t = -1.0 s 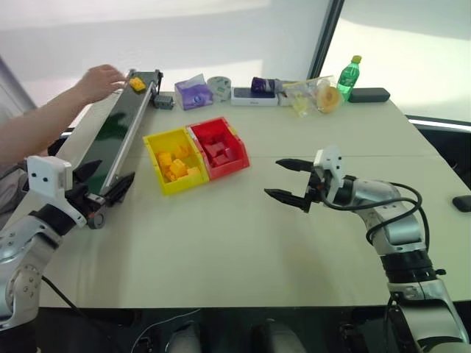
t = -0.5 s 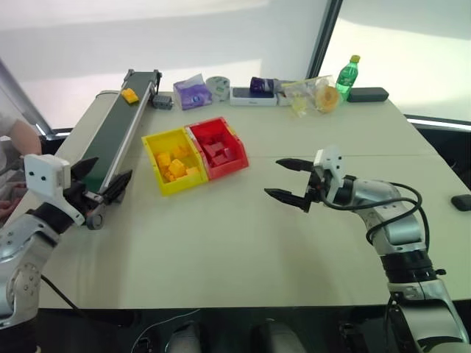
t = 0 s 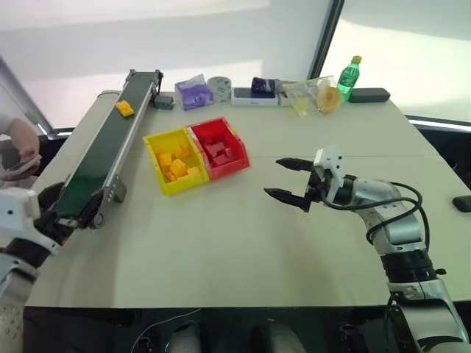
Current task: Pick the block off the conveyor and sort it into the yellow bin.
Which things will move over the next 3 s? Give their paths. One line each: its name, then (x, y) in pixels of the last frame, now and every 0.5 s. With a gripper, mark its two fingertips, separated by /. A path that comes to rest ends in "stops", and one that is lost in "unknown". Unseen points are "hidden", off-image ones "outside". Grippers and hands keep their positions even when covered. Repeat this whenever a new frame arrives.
yellow toy block: (124, 109) (117, 124) (108, 140) (96, 162) (82, 187) (79, 190) (151, 140)
left gripper: (65, 182)/(104, 189) (25, 201)/(71, 199) (26, 193)/(72, 190) (42, 171)/(84, 169) (63, 182)/(104, 182) (67, 187)/(85, 185) (140, 139)/(157, 137)
right gripper: (275, 161)/(263, 189) (277, 164)/(266, 192) (276, 164)/(265, 192) (265, 168)/(257, 198) (266, 168)/(257, 196) (268, 164)/(258, 194) (269, 161)/(258, 191)

